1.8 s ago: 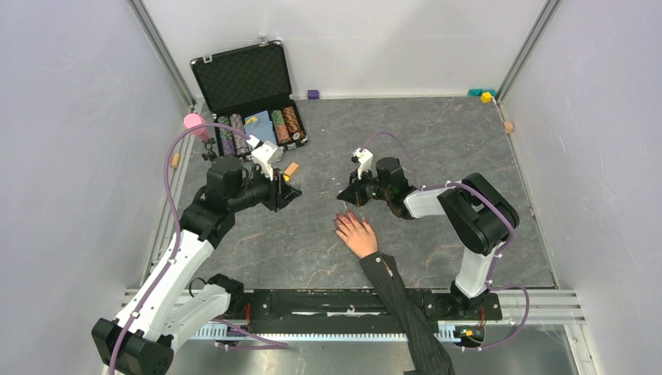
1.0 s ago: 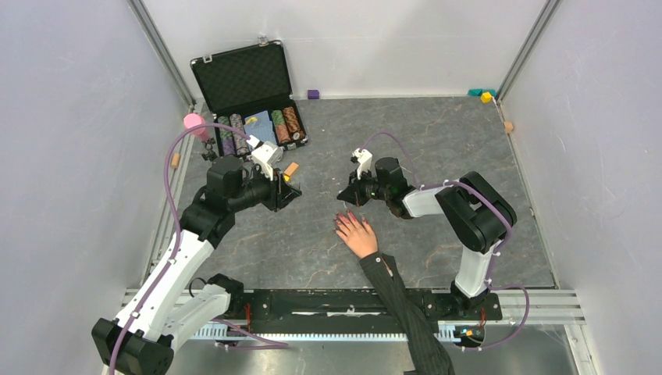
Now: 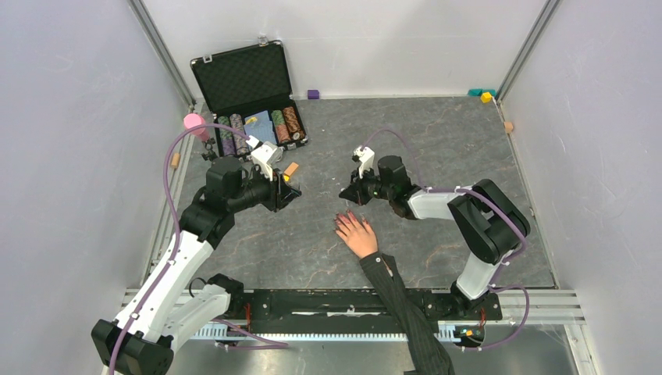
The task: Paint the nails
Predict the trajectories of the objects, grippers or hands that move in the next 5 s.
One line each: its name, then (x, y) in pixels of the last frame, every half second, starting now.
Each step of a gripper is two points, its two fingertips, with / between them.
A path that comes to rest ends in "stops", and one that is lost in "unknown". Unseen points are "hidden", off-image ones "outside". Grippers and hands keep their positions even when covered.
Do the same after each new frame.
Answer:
clear nail polish bottle: (296, 187) (295, 187) (295, 187) (295, 187) (295, 187) (295, 187) (295, 187) (295, 185) (309, 163) (331, 163) (344, 186)
white brush cap: (343, 196) (343, 199) (343, 202) (342, 201) (342, 200) (341, 200) (341, 197) (345, 178) (359, 157) (370, 147) (367, 146)
robot's left gripper: (296, 188)/(301, 191) (296, 188)/(301, 191) (295, 188)/(300, 191) (295, 187)/(300, 191) (294, 187)/(300, 191) (294, 187)/(299, 190) (294, 187)/(299, 190) (294, 186)/(299, 190) (308, 147)/(313, 151) (345, 182)/(347, 187) (352, 190)/(353, 197)
robot's right gripper: (342, 193)/(342, 193) (341, 198)/(341, 198) (342, 198)/(342, 198) (341, 197)/(341, 197) (340, 196)/(340, 196) (341, 196)/(341, 196) (341, 194)/(342, 194) (343, 182)/(343, 182) (359, 160)/(359, 160) (373, 138)/(373, 138) (362, 142)/(363, 142)

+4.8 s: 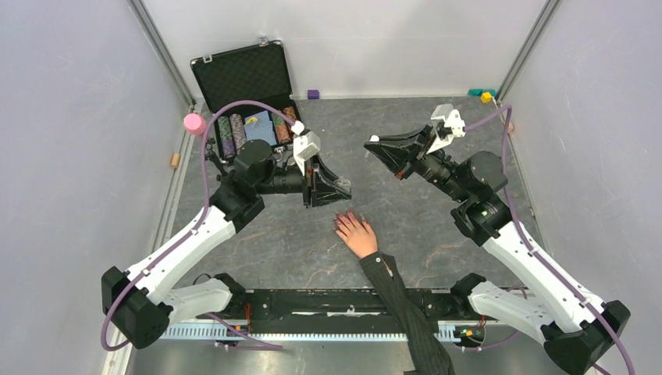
white brush cap: (372, 142) (354, 155) (349, 159) (348, 162) (347, 163) (346, 164) (346, 167) (345, 168) (344, 168) (343, 172) (339, 175)
robot's right gripper: (369, 139)/(369, 138) (350, 154)/(350, 154) (343, 159)/(343, 159) (343, 161)/(343, 161) (343, 163)/(343, 163) (342, 164)/(342, 164) (342, 167)/(342, 167) (341, 169)/(341, 168) (340, 169)/(340, 169) (339, 175)/(339, 174) (334, 178)/(334, 178)

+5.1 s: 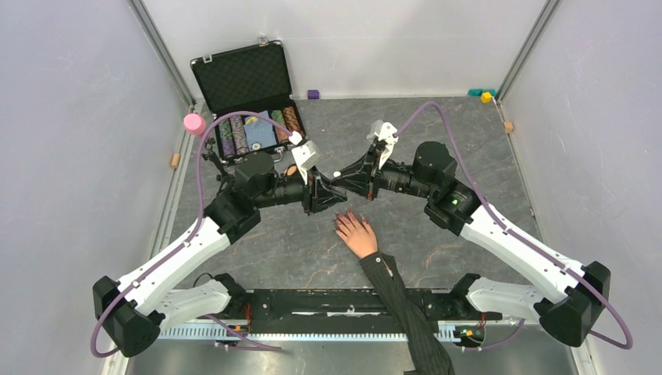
clear nail polish bottle: (337, 187) (329, 183) (323, 180) (322, 178) (320, 172) (327, 181) (338, 198) (340, 200) (341, 199) (341, 196) (337, 189)
white brush cap: (337, 175) (328, 172) (322, 169) (323, 168) (320, 161) (327, 170) (338, 185) (340, 188) (341, 186) (341, 182) (339, 175)
robot's left gripper: (343, 189)/(346, 195) (332, 186)/(336, 190) (326, 183)/(331, 187) (327, 181)/(332, 185) (324, 171)/(330, 175) (340, 185)/(343, 191) (350, 205)/(350, 212) (351, 206)/(350, 213) (351, 204)/(351, 211) (349, 198)/(351, 204) (341, 188)/(344, 194)
robot's right gripper: (333, 178)/(333, 178) (324, 175)/(324, 175) (319, 172)/(319, 172) (321, 176)/(333, 167) (331, 179)/(351, 162) (351, 169)/(366, 150) (343, 189)/(344, 165) (338, 191)/(338, 175) (337, 191)/(336, 184) (337, 186)/(337, 185) (336, 178)/(336, 176)

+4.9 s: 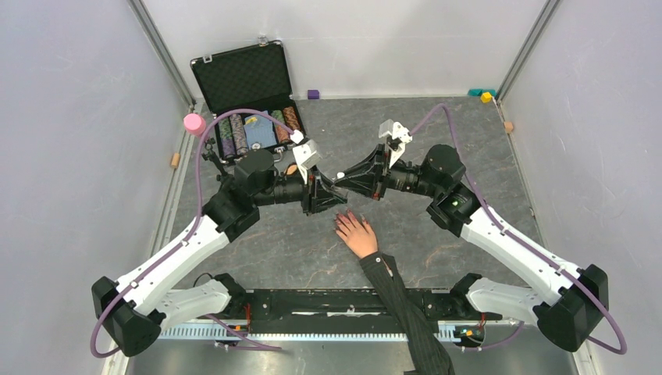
clear nail polish bottle: (338, 190) (329, 184) (325, 179) (323, 173) (326, 172) (334, 189) (340, 199) (339, 197) (337, 194) (329, 188) (319, 186)
white brush cap: (340, 176) (330, 169) (326, 166) (324, 161) (328, 160) (337, 175) (342, 185) (340, 183) (338, 179) (329, 174) (317, 172)
robot's left gripper: (343, 190)/(346, 196) (331, 182)/(336, 187) (326, 182)/(331, 186) (324, 174)/(329, 178) (328, 173)/(333, 177) (348, 201)/(348, 208) (349, 202)/(348, 210) (349, 201)/(348, 208) (344, 194)/(345, 201) (333, 189)/(336, 194) (320, 187)/(325, 192)
robot's right gripper: (336, 179)/(337, 178) (327, 172)/(328, 171) (323, 170)/(324, 170) (325, 175)/(348, 161) (345, 158)/(369, 141) (335, 181)/(345, 155) (332, 192)/(335, 172) (332, 185)/(332, 181) (331, 181)/(332, 177) (322, 175)/(324, 172) (310, 172)/(313, 170)

